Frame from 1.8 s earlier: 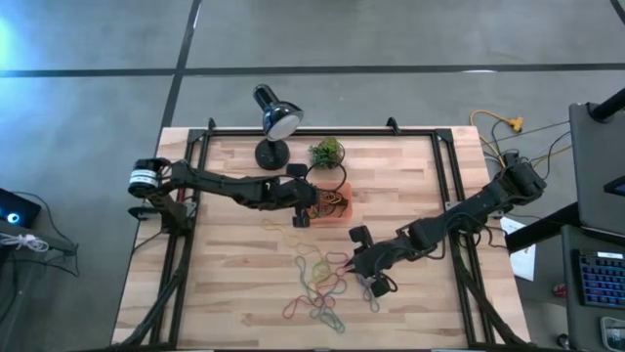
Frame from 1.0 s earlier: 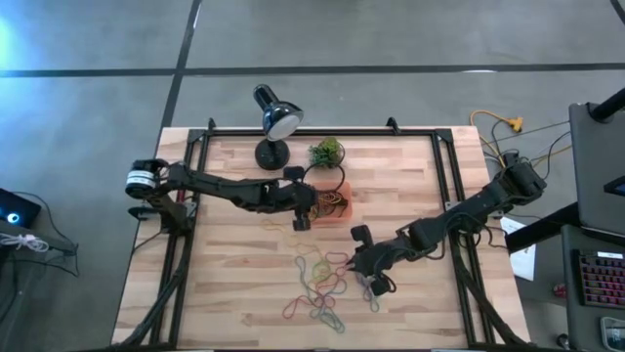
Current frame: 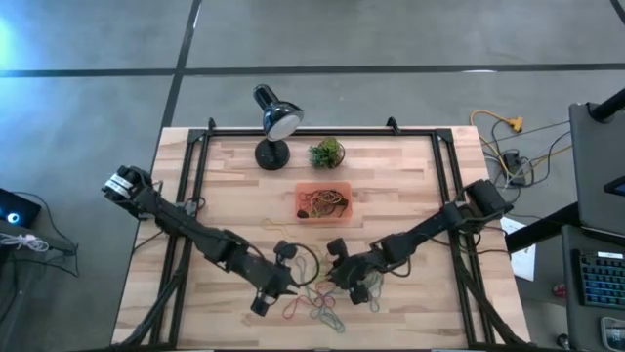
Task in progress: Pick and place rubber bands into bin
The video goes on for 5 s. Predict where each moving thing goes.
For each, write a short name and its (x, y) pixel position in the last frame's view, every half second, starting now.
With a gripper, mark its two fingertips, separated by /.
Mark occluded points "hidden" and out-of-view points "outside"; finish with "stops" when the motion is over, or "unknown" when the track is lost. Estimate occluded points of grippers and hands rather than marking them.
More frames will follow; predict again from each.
lime green rubber band: (321, 271) (321, 271) (322, 270) (322, 256) (323, 220) (323, 199) stops
robot's left gripper: (299, 288)/(297, 292) (300, 287)/(298, 291) (300, 287)/(298, 291) (299, 286)/(297, 290) (299, 278)/(298, 282) (299, 278)/(298, 282) (298, 278)/(297, 281) (300, 263)/(299, 267) (305, 278)/(304, 281) (306, 282)/(305, 285) (307, 283)/(307, 284)
robot's right gripper: (328, 279)/(326, 276) (328, 275)/(327, 272) (328, 273)/(328, 273) (327, 269)/(327, 269) (324, 217)/(324, 217) (324, 193)/(324, 193) (330, 196)/(331, 192) (331, 233)/(330, 224) (345, 276)/(342, 270) (346, 279)/(345, 275) (347, 279)/(346, 274)

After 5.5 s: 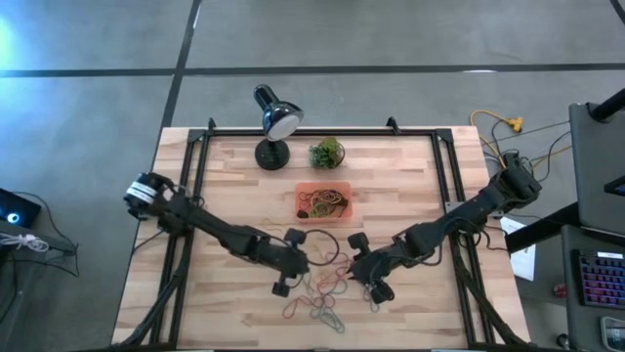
teal rubber band: (308, 277) (312, 249) (317, 222) (319, 205) stops
robot's left gripper: (309, 270)/(309, 270) (315, 227)/(315, 227) (318, 190)/(318, 190) (322, 196)/(322, 196) (318, 190)/(319, 191) (316, 200)/(317, 205) (303, 227)/(304, 232) stops
robot's right gripper: (349, 277)/(348, 274) (349, 277)/(348, 274) (349, 278)/(348, 274) (349, 277)/(348, 274) (349, 277)/(348, 274) (360, 265)/(360, 262) (364, 274)/(364, 271) (365, 277)/(364, 274) (364, 278)/(364, 275) (365, 274)/(365, 274) (354, 242)/(354, 242)

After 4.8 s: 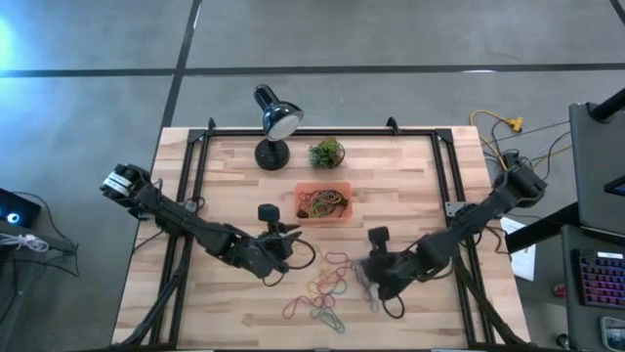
gray rubber band: (370, 278) (367, 261) (359, 234) (342, 204) (337, 203) (333, 201) stops
robot's left gripper: (300, 225)/(301, 230) (300, 225)/(300, 230) (300, 225)/(300, 230) (300, 225)/(300, 229) (300, 225)/(300, 229) (300, 225)/(300, 230) (299, 225)/(300, 230) (294, 240)/(294, 245) (291, 239)/(291, 243) (297, 249)/(296, 253) (296, 245)/(296, 247)
robot's right gripper: (362, 262)/(362, 261) (354, 209)/(354, 209) (351, 190)/(351, 190) (342, 186)/(342, 186) (337, 188)/(338, 186) (334, 193)/(336, 189) (332, 198)/(334, 192) (341, 233)/(341, 227) (349, 258)/(349, 253) stops

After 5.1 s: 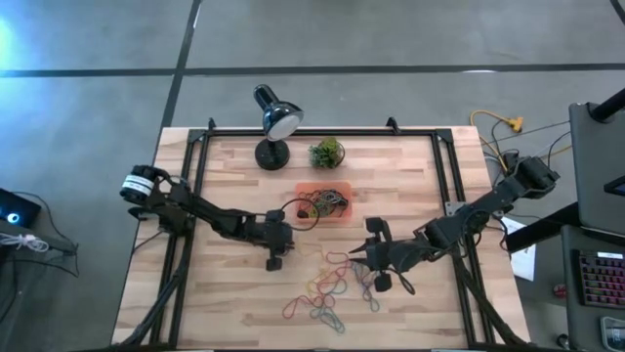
yellow rubber band: (281, 233) (281, 233) (281, 233) (281, 233) (281, 233) (281, 232) (287, 231) (298, 221) (311, 206) (320, 201) (323, 202)
robot's left gripper: (294, 244)/(294, 246) (292, 238)/(293, 241) (290, 236)/(290, 238) (286, 231)/(287, 233) (282, 233)/(282, 235) (283, 237)/(283, 237) (293, 235)/(293, 235) (305, 207)/(305, 207) (312, 185)/(312, 185) (321, 182)/(321, 182) (325, 189)/(325, 189)

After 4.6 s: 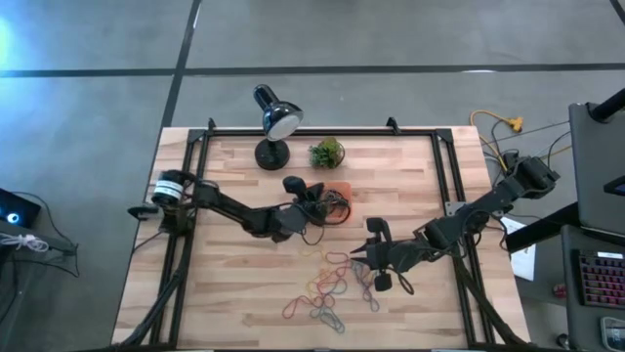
robot's left gripper: (322, 183)/(322, 183) (326, 191)/(326, 191) (326, 188)/(327, 192) (326, 193)/(327, 197) (312, 242)/(311, 246) (296, 276)/(295, 280) stops
robot's right gripper: (352, 257)/(351, 254) (352, 257)/(351, 254) (352, 257)/(352, 254) (352, 257)/(352, 253) (352, 257)/(352, 254) (363, 275)/(362, 272) (363, 277)/(362, 274) (361, 276)/(361, 272) (361, 274)/(360, 270) (359, 274)/(358, 270) (356, 270)/(356, 269)

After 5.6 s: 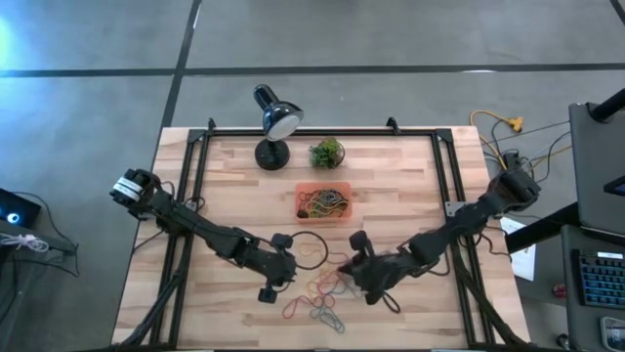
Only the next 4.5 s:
purple rubber band: (344, 269) (340, 263) (338, 255) (334, 220) (330, 210) (326, 204) stops
robot's left gripper: (295, 275)/(294, 279) (295, 275)/(294, 279) (295, 275)/(294, 279) (295, 275)/(294, 279) (295, 275)/(294, 279) (295, 275)/(294, 279) (302, 257)/(301, 261) (311, 254)/(311, 258) (308, 251)/(309, 255) (299, 251)/(299, 252)
robot's right gripper: (339, 269)/(339, 269) (334, 248)/(334, 248) (329, 235)/(329, 235) (330, 200)/(330, 200) (330, 189)/(330, 189) (327, 197)/(328, 194) (327, 211)/(327, 205) (338, 262)/(337, 257) (344, 263)/(343, 259) (344, 263)/(343, 259)

